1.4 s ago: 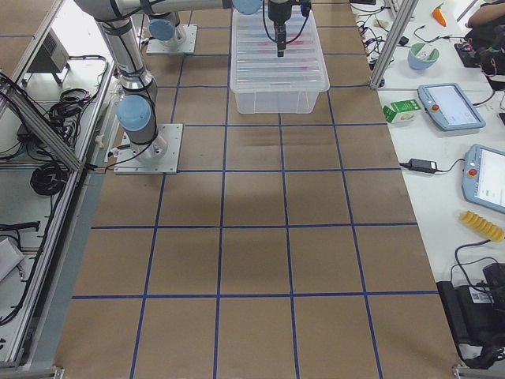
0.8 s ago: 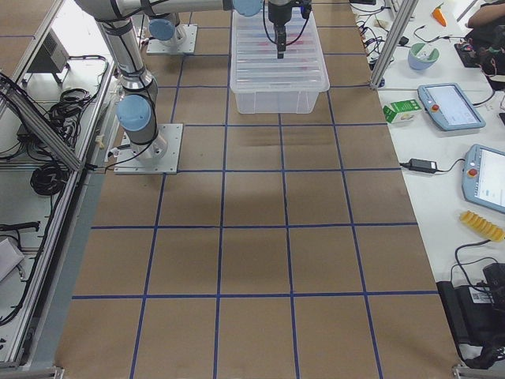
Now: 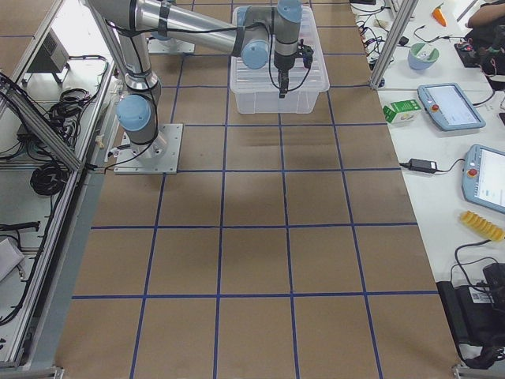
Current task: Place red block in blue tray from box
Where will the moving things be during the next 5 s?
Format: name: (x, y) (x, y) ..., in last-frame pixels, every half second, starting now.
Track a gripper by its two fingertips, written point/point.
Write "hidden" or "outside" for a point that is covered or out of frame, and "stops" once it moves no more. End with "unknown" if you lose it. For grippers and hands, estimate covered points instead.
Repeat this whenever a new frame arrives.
clear plastic box lid: (279, 47) (280, 54) (280, 61) (281, 68) (281, 74) (281, 78) stops
black robot gripper: (282, 98)/(282, 94) (284, 109)/(284, 105) (286, 119)/(286, 115) (287, 129)/(287, 125) (287, 137)/(287, 133) (286, 137)/(286, 134) (285, 115)/(285, 111) (285, 93)/(285, 89) (284, 78)/(284, 74) (283, 69)/(283, 66) (283, 61)/(283, 57)

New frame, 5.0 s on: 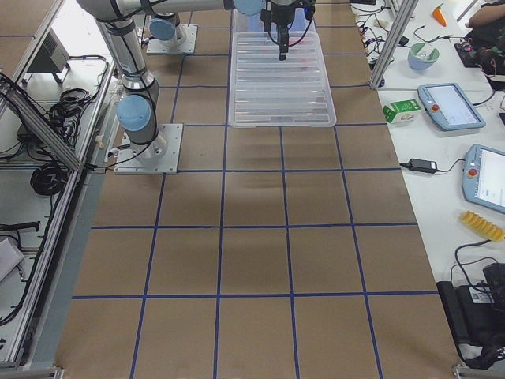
clear plastic box lid: (281, 78) (281, 78) (281, 78) (281, 78) (281, 78) (281, 78) (281, 78) (281, 76) (281, 73) (281, 69) (279, 59)
black robot gripper: (282, 60)/(282, 57) (282, 60)/(282, 57) (282, 60)/(282, 57) (283, 60)/(283, 57) (283, 61)/(283, 57) (283, 73)/(283, 70) (283, 124)/(283, 120) (283, 144)/(283, 140) (282, 142)/(282, 137) (282, 138)/(282, 134) (282, 124)/(282, 120)

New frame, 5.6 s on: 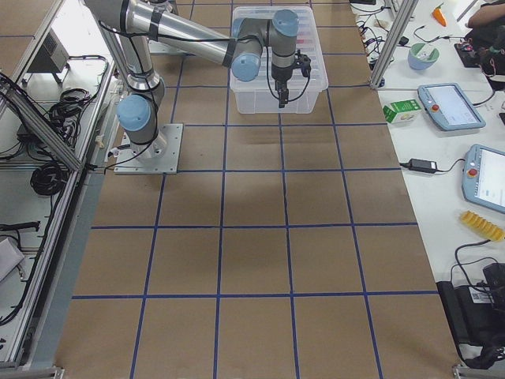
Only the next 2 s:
black robot gripper: (282, 107)/(282, 103) (292, 86)/(292, 82) (289, 77)/(289, 73) (286, 69)/(286, 65) (282, 61)/(282, 58)

